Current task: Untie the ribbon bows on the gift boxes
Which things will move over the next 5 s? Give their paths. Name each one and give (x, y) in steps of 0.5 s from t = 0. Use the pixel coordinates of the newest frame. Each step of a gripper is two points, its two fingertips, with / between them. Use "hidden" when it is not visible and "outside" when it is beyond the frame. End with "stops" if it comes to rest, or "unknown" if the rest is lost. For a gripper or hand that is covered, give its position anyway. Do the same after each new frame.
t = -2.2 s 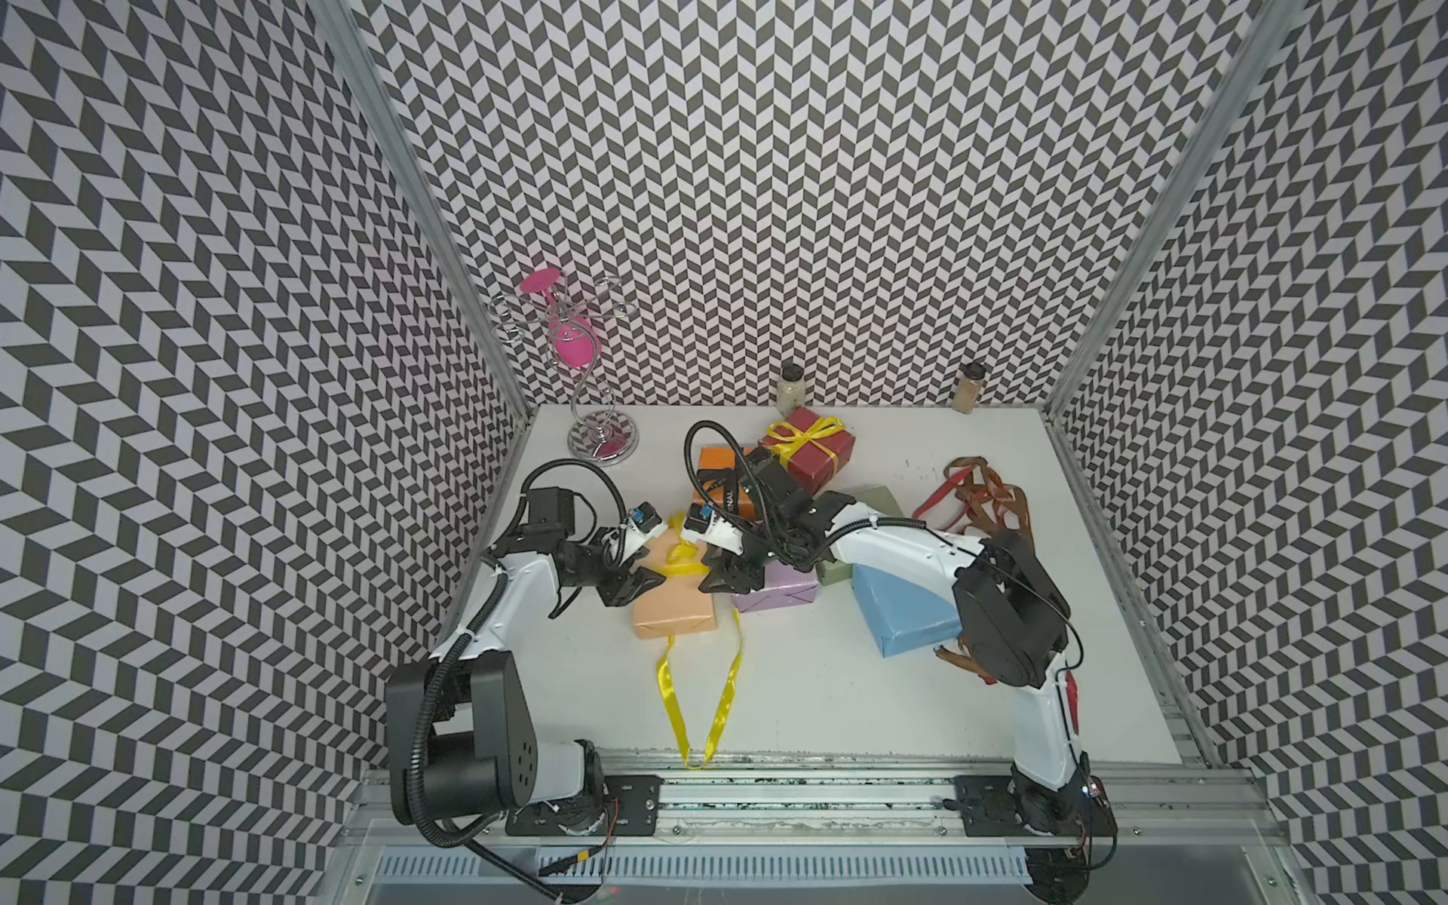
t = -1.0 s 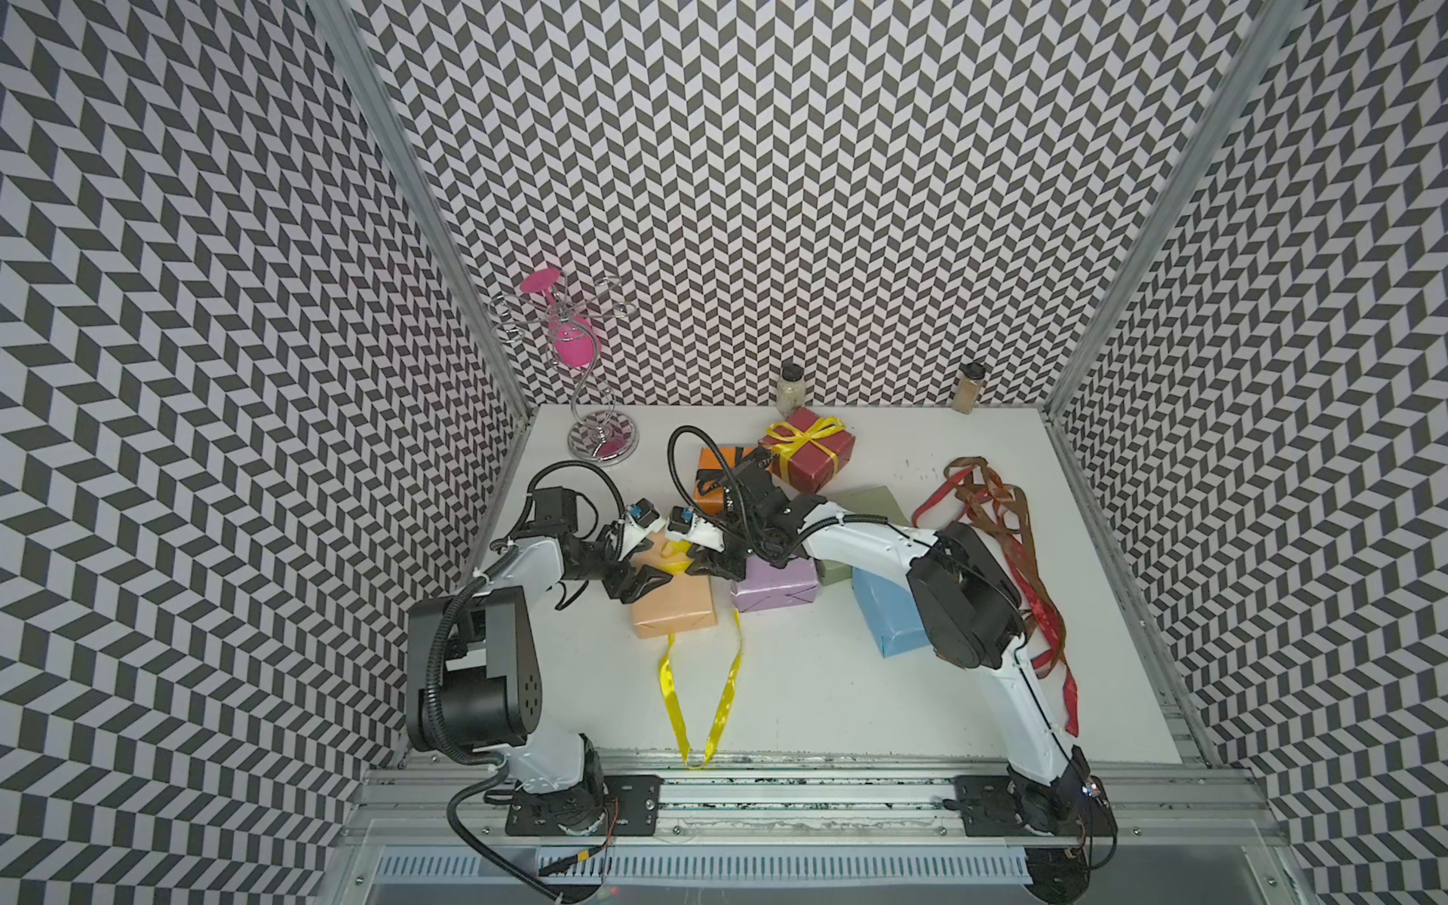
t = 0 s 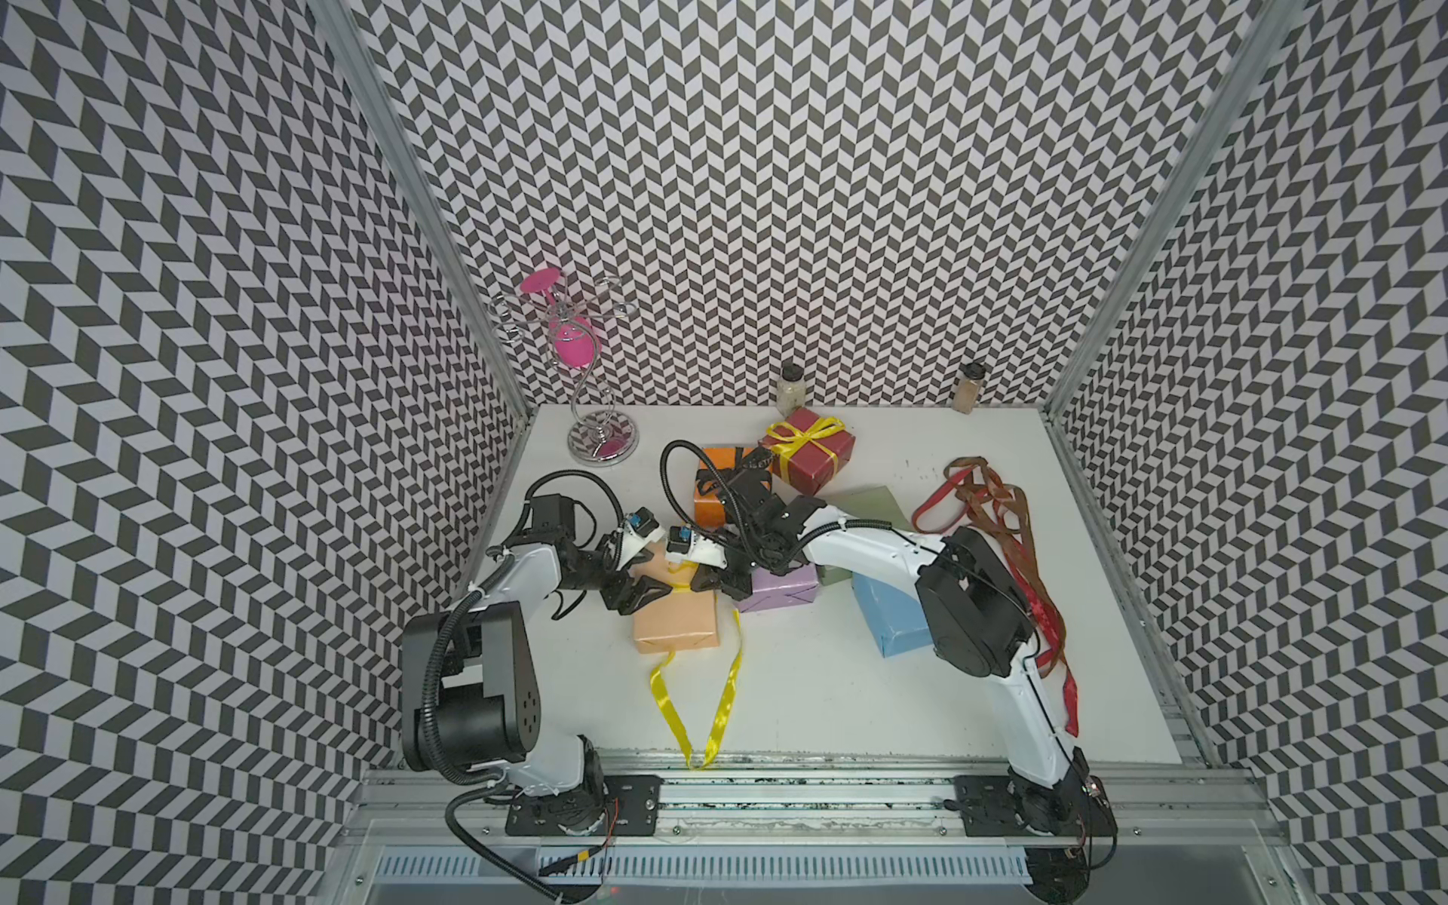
peach gift box: (674, 602) (687, 607) (701, 611) (711, 604) stops
yellow ribbon: (695, 663) (702, 657) (712, 652) (709, 614) (712, 541) (782, 459) (905, 395) (995, 368) (1093, 471) (1055, 544) (1010, 580)
robot's right gripper: (693, 590)/(693, 588) (709, 598)/(709, 596) (703, 573)/(703, 571) (703, 529)/(703, 528) (723, 463)/(723, 461) (878, 307)/(879, 304) (1075, 225)/(1079, 221) (1203, 171)/(1209, 169) (1402, 167)/(1411, 166) (1173, 333)/(1176, 333) (1020, 444)/(1021, 443)

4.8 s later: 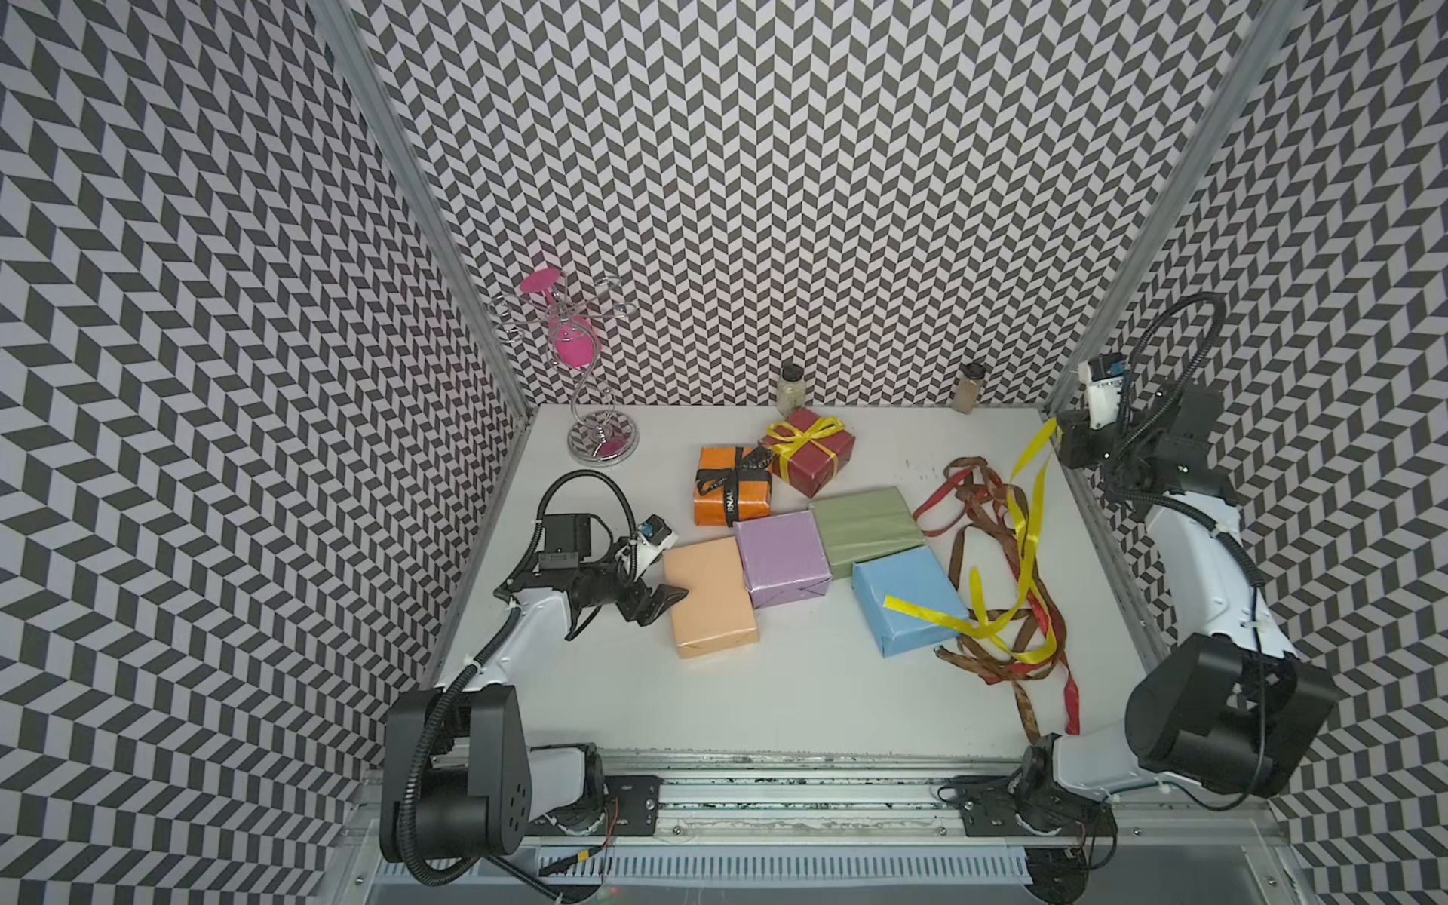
robot's left gripper: (662, 558)/(686, 592) (650, 543)/(680, 573) (652, 535)/(682, 565) (651, 532)/(682, 561) (651, 533)/(683, 561) (650, 532)/(682, 561) (650, 525)/(682, 553) (678, 501)/(709, 530) (692, 459)/(718, 479) (714, 470)/(722, 477) (712, 485)/(713, 486)
robot's right gripper: (1060, 417)/(1062, 417) (980, 487)/(1007, 479) (973, 557)/(1000, 522) (970, 642)/(985, 610) (964, 643)/(971, 623) (975, 629)/(976, 627) (1038, 605)/(1057, 588) (955, 554)/(980, 513) (862, 479)/(876, 457) (818, 504)/(830, 482) (819, 510)/(831, 489)

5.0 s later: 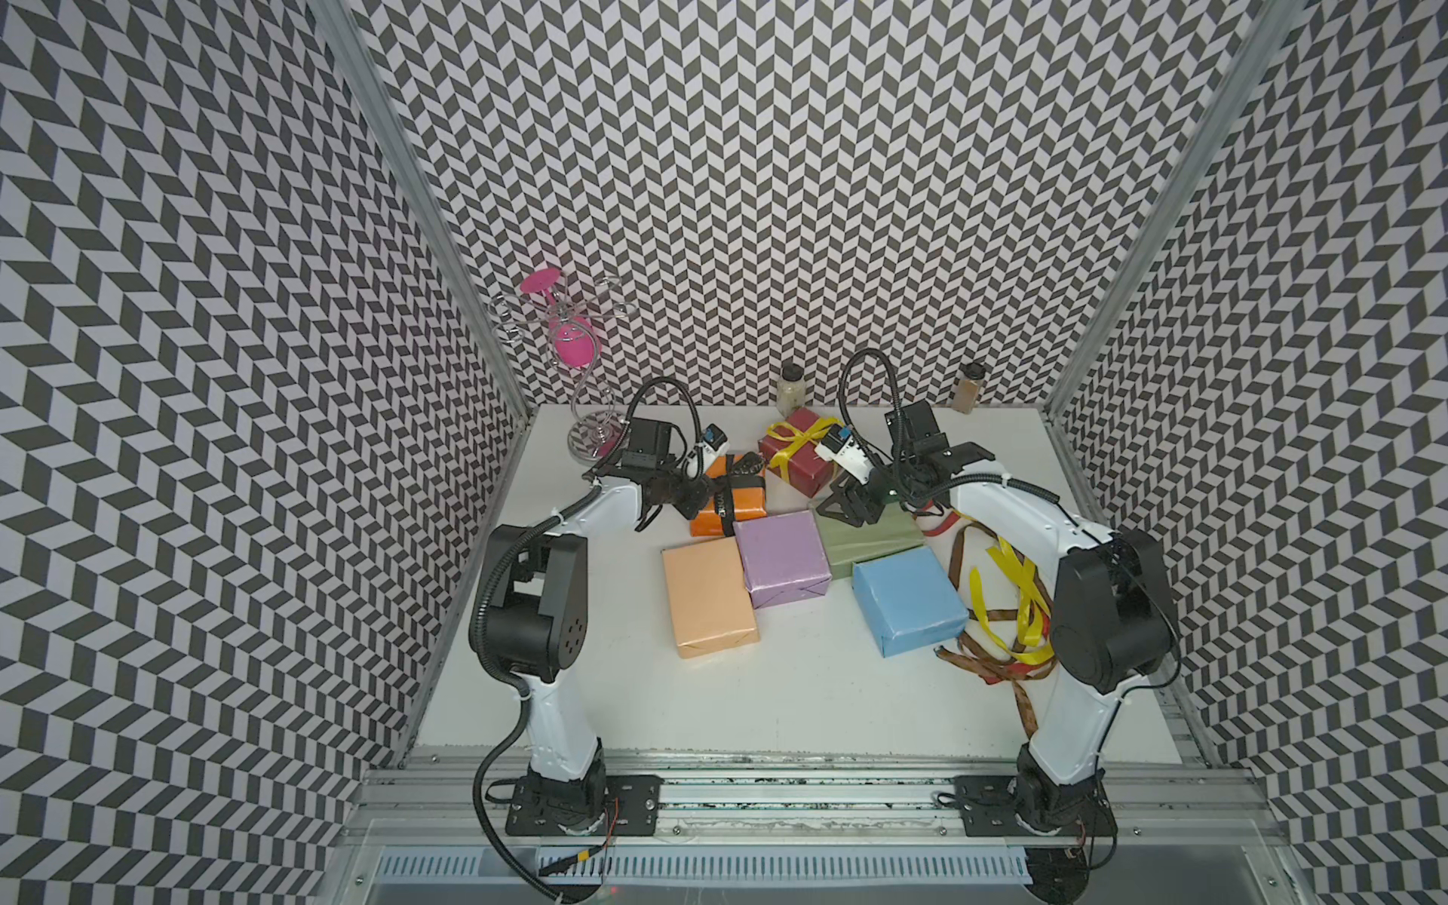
robot's left gripper: (712, 485)/(713, 486) (693, 476)/(714, 493) (705, 494)/(723, 508) (705, 498)/(724, 510) (719, 501)/(726, 506) (723, 499)/(723, 499) (725, 498)/(729, 502) (719, 501)/(736, 512) (722, 507)/(738, 517) stops
robot's right gripper: (819, 510)/(831, 489) (817, 512)/(830, 490) (817, 515)/(830, 492) (818, 517)/(830, 494) (818, 520)/(831, 497) (814, 523)/(826, 500) (789, 531)/(800, 507) (772, 523)/(783, 500) stops

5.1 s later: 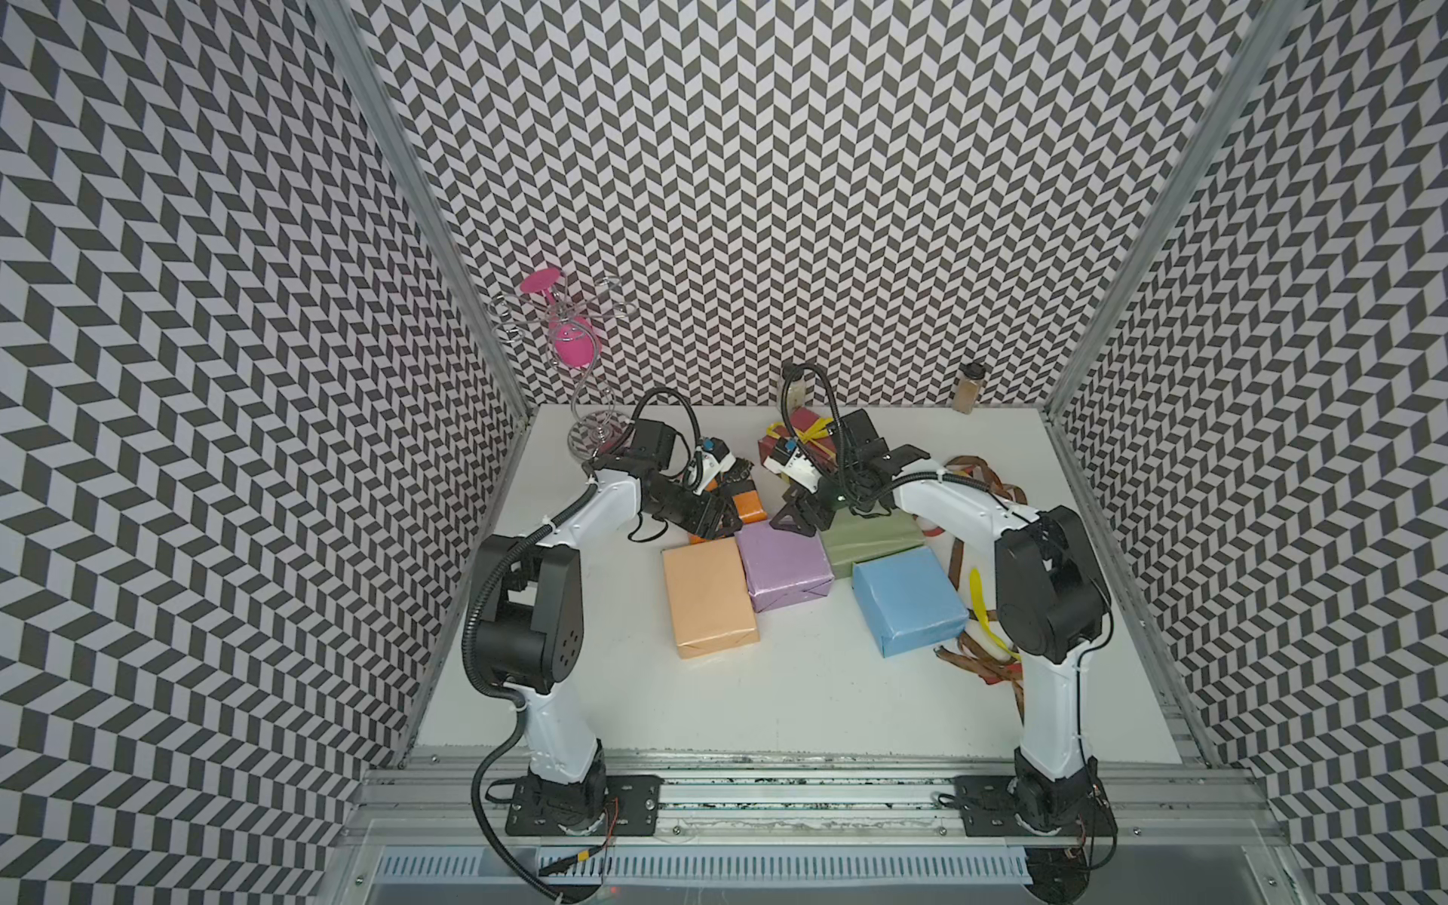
robot's left gripper: (719, 515)/(740, 525) (729, 516)/(750, 527) (710, 481)/(734, 493) (723, 512)/(744, 521) (726, 511)/(746, 518) (729, 510)/(748, 517) (737, 512)/(749, 516) (743, 513)/(745, 513) (739, 494)/(740, 495) (717, 455)/(718, 455) (683, 413)/(684, 413)
robot's right gripper: (771, 524)/(784, 499) (772, 524)/(784, 499) (772, 524)/(784, 499) (772, 525)/(784, 500) (773, 525)/(785, 500) (773, 525)/(785, 500) (773, 526)/(786, 501) (769, 518)/(782, 493) (750, 511)/(763, 492) stops

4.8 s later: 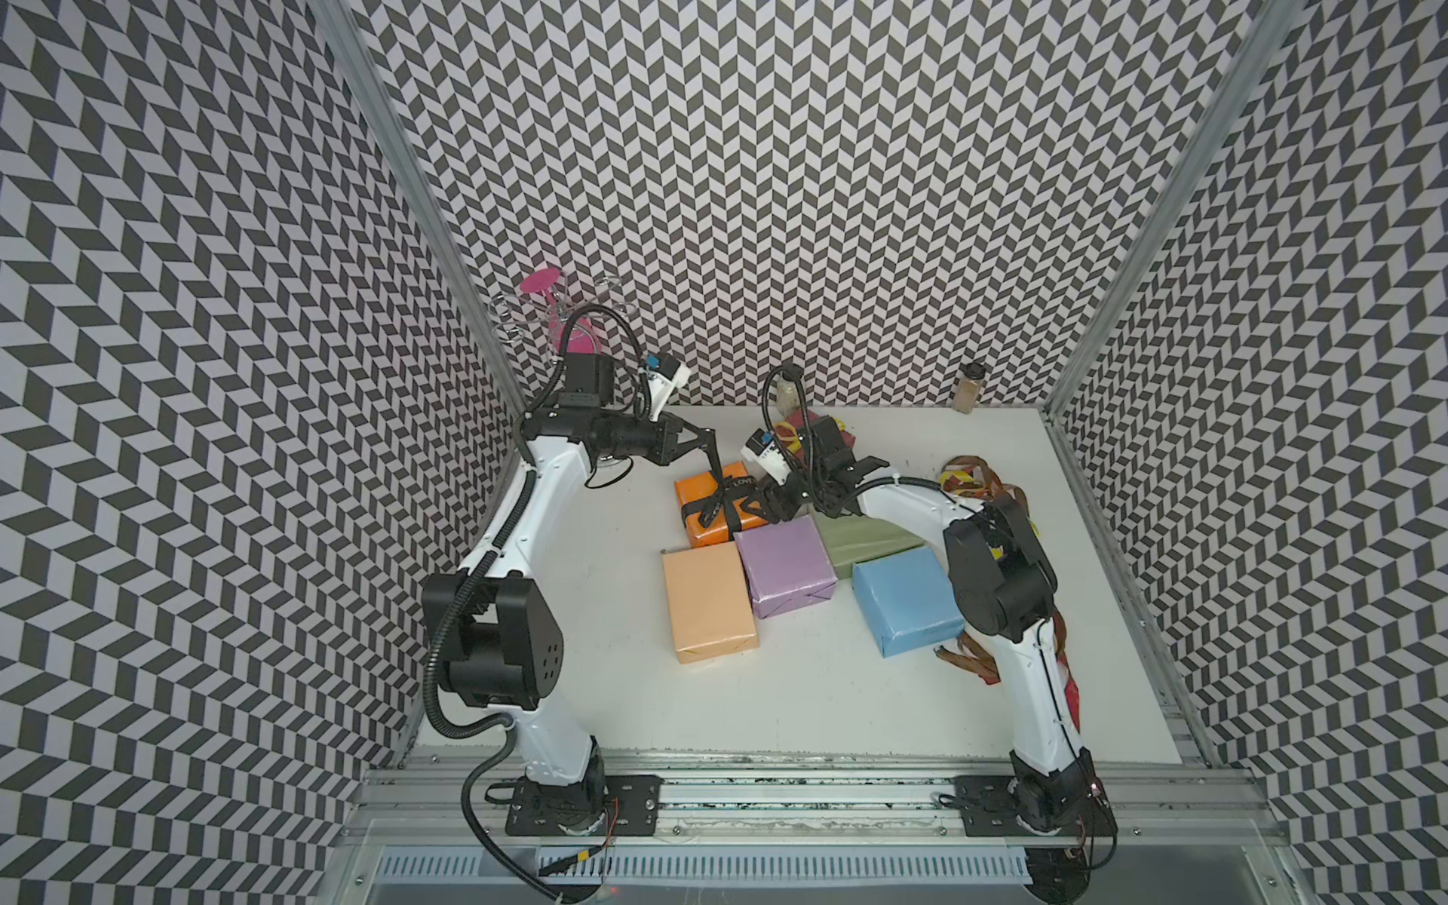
black ribbon: (720, 491) (706, 480) (706, 491) (706, 495) stops
robot's left gripper: (705, 436)/(706, 436) (660, 388)/(661, 389) (650, 443)/(651, 443) (625, 476)/(661, 497) (637, 466)/(682, 502) (677, 492)/(704, 526) (697, 473)/(717, 490) (696, 490)/(711, 501) (709, 497)/(710, 497) (703, 458)/(704, 459) (686, 441)/(687, 442)

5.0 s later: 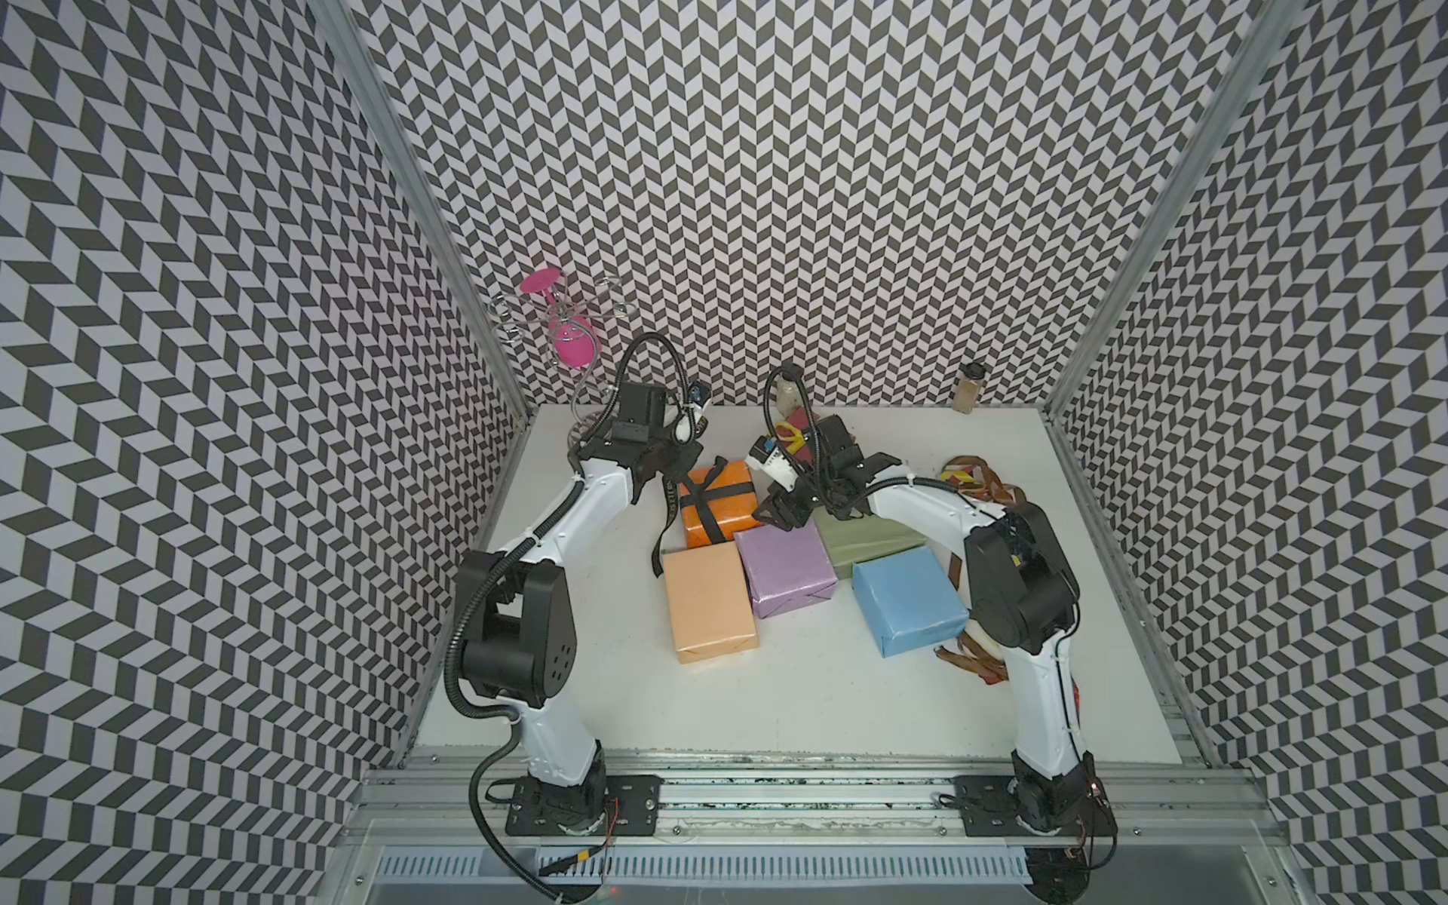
black ribbon: (695, 498) (692, 498) (678, 504) (676, 509) (674, 509) (674, 509) (674, 505) (674, 502) (674, 505) (666, 504) (657, 503)
robot's left gripper: (686, 441)/(687, 442) (660, 438)/(661, 439) (613, 448)/(652, 468) (660, 507)/(690, 526) (676, 528)/(703, 542) (681, 523)/(706, 534) (675, 511)/(701, 516) (680, 502)/(692, 504) (690, 509)/(695, 514) (644, 503)/(667, 512) (609, 490)/(639, 497)
robot's right gripper: (754, 515)/(768, 492) (754, 518)/(769, 495) (755, 519)/(769, 495) (755, 518)/(770, 495) (755, 517)/(770, 493) (755, 517)/(770, 493) (757, 521)/(771, 498) (757, 521)/(771, 498) (758, 520)/(771, 499) (722, 522)/(735, 497) (696, 533)/(708, 508)

